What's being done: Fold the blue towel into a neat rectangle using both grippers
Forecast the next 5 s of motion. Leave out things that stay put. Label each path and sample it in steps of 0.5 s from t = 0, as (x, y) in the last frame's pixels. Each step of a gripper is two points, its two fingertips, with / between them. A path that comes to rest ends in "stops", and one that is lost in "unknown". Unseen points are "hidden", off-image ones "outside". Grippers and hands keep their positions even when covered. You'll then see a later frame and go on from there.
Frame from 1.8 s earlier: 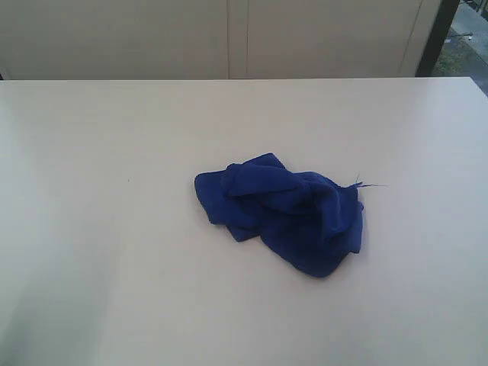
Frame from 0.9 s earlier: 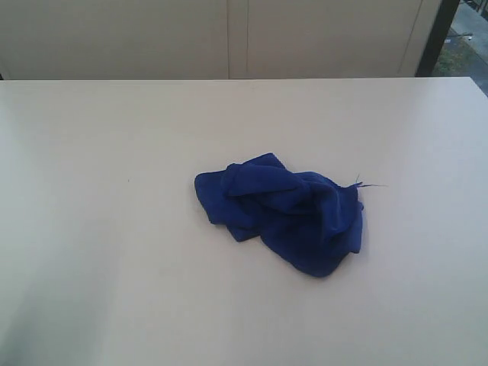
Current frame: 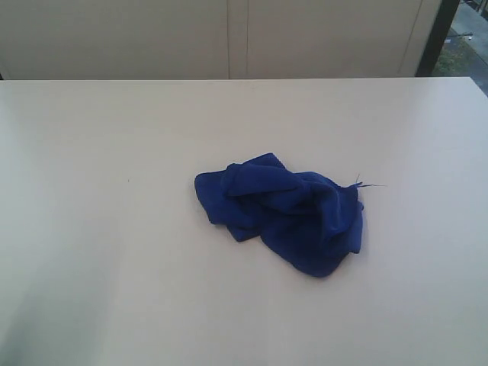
blue towel: (284, 212) (284, 212) (284, 212) (284, 212) (267, 217) (241, 233) (238, 247) stops
robot's right gripper: outside (481, 133)/(482, 133) (348, 145)/(348, 146) (270, 187)/(291, 178) (259, 146)/(260, 146) (232, 184)/(234, 184) (254, 184)/(276, 185) (311, 240)/(337, 242) (293, 260)/(319, 266) (284, 264)/(306, 272) (294, 265)/(295, 265)

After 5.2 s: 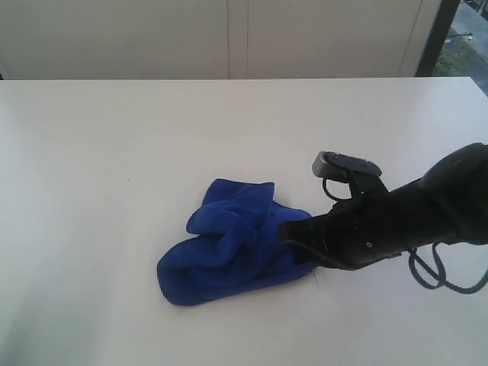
blue towel: (238, 247) (265, 252) (292, 257) (315, 262) (326, 264) (328, 265) (329, 262) (330, 260) (329, 263) stops
robot's left gripper: outside outside outside outside outside outside outside outside (119, 208)/(121, 208) (251, 232)/(253, 233) (266, 265)/(278, 281)
robot's right gripper: (297, 260)/(298, 260) (343, 208)/(344, 208) (431, 232)/(432, 232) (447, 188)/(448, 188) (427, 193)/(428, 193) (435, 194)/(436, 194) (439, 194)/(440, 194) (448, 182)/(449, 181) (438, 184)/(439, 184) (431, 199)/(431, 199) (426, 199)/(427, 199)

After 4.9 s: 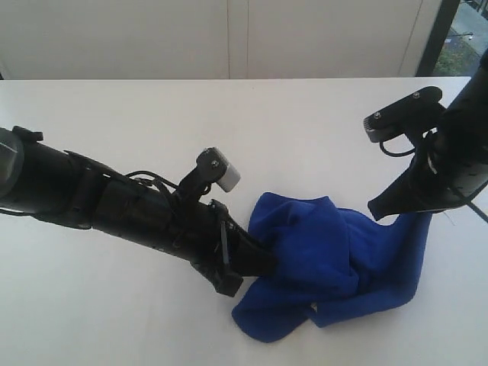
blue towel: (328, 265) (328, 265) (328, 265) (328, 265) (328, 265) (325, 264) (317, 261) (292, 264) (272, 268) stops
robot's left gripper: (266, 262)/(278, 276) (265, 273)/(275, 289) (276, 270)/(277, 272) (268, 243)/(283, 264) (265, 269)/(278, 291) (279, 272)/(280, 274) (261, 181)/(263, 183) (162, 176)/(165, 179) (121, 241)/(123, 244) (132, 232)/(149, 247) (113, 225)/(141, 244)
robot's right gripper: (426, 199)/(427, 199) (425, 199)/(426, 199) (423, 197)/(423, 197) (422, 198)/(422, 197) (420, 198)/(421, 198) (410, 195)/(411, 194) (413, 179)/(414, 179) (417, 170)/(418, 169) (404, 180)/(405, 180) stops

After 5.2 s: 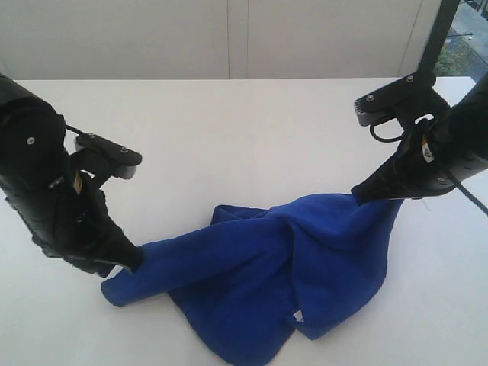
blue towel: (272, 270) (272, 270) (272, 270) (272, 270) (272, 270) (268, 260) (257, 237) (247, 233) (245, 295) (247, 300) (242, 261)
robot's left gripper: (80, 253)/(115, 266) (85, 277)/(124, 277) (93, 284)/(125, 284) (104, 280)/(124, 280) (101, 289)/(117, 289) (111, 282)/(115, 282) (60, 181)/(64, 182) outside outside outside (37, 135)/(41, 137)
robot's right gripper: (401, 181)/(402, 181) (400, 183)/(401, 183) (399, 183)/(400, 183) (399, 183)/(400, 183) (399, 183)/(400, 183) (399, 184)/(399, 184) (440, 138)/(441, 137) outside outside outside (418, 141)/(419, 141)

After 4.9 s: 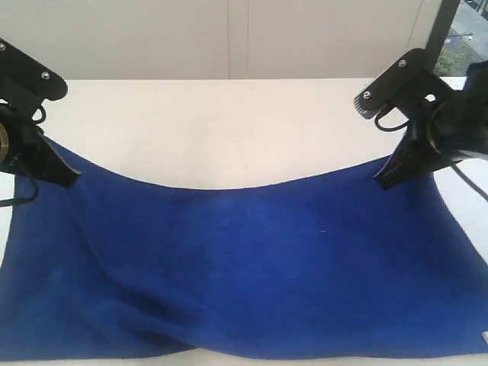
blue towel: (242, 264) (242, 252) (241, 239) (240, 227) stops
robot's left gripper: (33, 132)/(37, 134) (56, 140)/(59, 142) (66, 139)/(69, 141) (54, 142)/(57, 144) (60, 150)/(62, 152) (37, 142)/(69, 158) (3, 118)/(39, 134) (22, 143)/(60, 152) (19, 153)/(56, 162) (10, 168)/(42, 172) (14, 235)/(17, 235)
robot's right gripper: (422, 142)/(423, 141) (435, 137)/(436, 137) (422, 137)/(423, 137) (416, 143)/(417, 143) (411, 146)/(418, 141) (410, 149)/(435, 136) (438, 120)/(467, 108) (419, 152)/(446, 142) (440, 159)/(467, 149) (454, 129)/(478, 126) (466, 148)/(479, 148)

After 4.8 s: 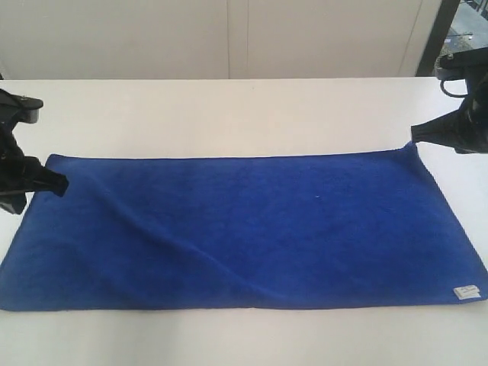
robot's left gripper: (18, 205)/(21, 206) (10, 279)/(13, 279) outside outside (0, 281)/(3, 282) outside/(0, 305) outside outside outside outside (18, 182)/(21, 181)
robot's right gripper: (462, 144)/(475, 143) (450, 169)/(464, 169) (450, 172)/(463, 172) (448, 171)/(461, 170) (444, 168)/(458, 167) (443, 166)/(456, 166) (442, 166)/(456, 165) (444, 167)/(457, 167) (442, 170)/(456, 170) (431, 162)/(444, 161) (438, 150)/(442, 150)

